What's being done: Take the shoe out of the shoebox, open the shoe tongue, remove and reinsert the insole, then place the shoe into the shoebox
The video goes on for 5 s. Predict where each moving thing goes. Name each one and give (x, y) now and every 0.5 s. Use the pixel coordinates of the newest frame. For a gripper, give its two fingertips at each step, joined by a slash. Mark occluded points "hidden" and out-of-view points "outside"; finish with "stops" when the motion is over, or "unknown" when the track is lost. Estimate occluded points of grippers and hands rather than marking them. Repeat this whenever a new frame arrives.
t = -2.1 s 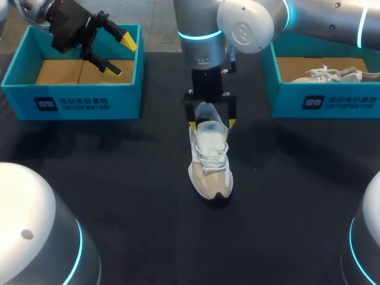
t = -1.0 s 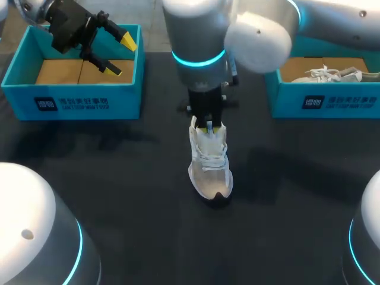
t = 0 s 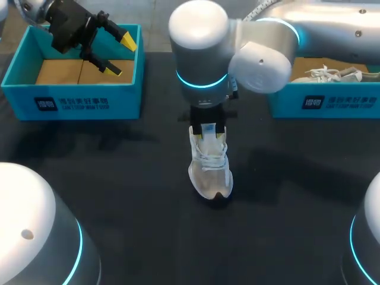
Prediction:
robot's right gripper: (203, 136)/(215, 135) (204, 136)/(217, 136) (205, 135)/(219, 134) (197, 131)/(224, 121) (201, 141)/(221, 119) (205, 141)/(212, 112) (215, 118)/(217, 90) (209, 112)/(207, 87) (205, 120)/(203, 97) (204, 119)/(203, 107) (206, 121)/(205, 112)

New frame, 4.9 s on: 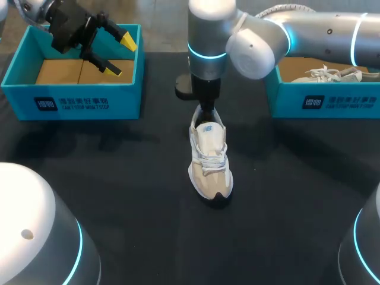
white and beige sneaker: (211, 153) (208, 151) (204, 136) (209, 109) (218, 85) (219, 82) (226, 77) (277, 58) (322, 43) (333, 35) (339, 33)
robot's right gripper: (206, 122)/(205, 111) (206, 119)/(206, 116) (203, 104)/(203, 101) (207, 75)/(207, 72) (211, 45)/(210, 41) (211, 42)/(211, 38) (219, 39)/(219, 35) (267, 22)/(267, 19) (311, 11)/(311, 8) (322, 5)/(322, 2) (323, 5)/(323, 2)

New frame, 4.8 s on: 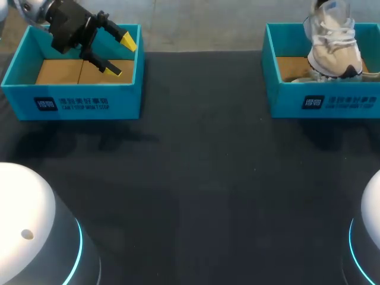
white and beige sneaker: (334, 34) (350, 30) (360, 25) (351, 19) (343, 15) (335, 5) (331, 2) (330, 2) (333, 9) (336, 22) (337, 40)
robot's right gripper: (322, 5)/(321, 2) (343, 3)/outside (365, 2)/outside outside outside outside outside outside outside outside outside

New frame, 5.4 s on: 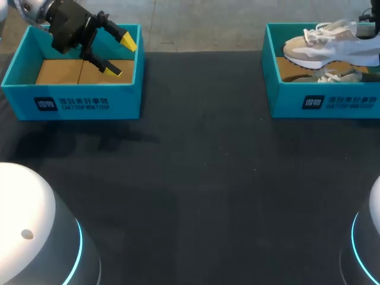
white and beige sneaker: (335, 46) (337, 48) (337, 47) (336, 46) (334, 47) (332, 48) (331, 50) (329, 53) (328, 55) stops
robot's right gripper: outside outside outside outside (379, 40)/outside (377, 43)/outside (375, 46)/(379, 45) (371, 49)/(375, 49) (369, 53)/(373, 52) (365, 55)/(377, 53) (355, 50)/outside

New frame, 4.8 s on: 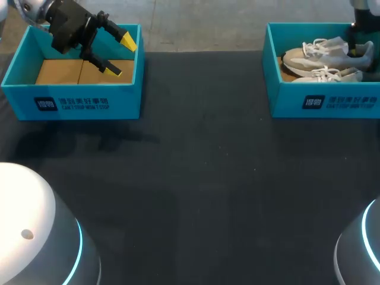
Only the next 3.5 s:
robot's left gripper: (134, 50)/(120, 73) (134, 50)/(120, 73) (134, 50)/(120, 73) (134, 50)/(120, 73) (134, 50)/(120, 73) (141, 27)/(124, 56) (140, 23)/(127, 55) (135, 32)/(130, 62)
robot's right gripper: (357, 53)/outside (355, 46)/outside (351, 38)/outside (349, 37)/(379, 37) (346, 48)/(377, 49) stops

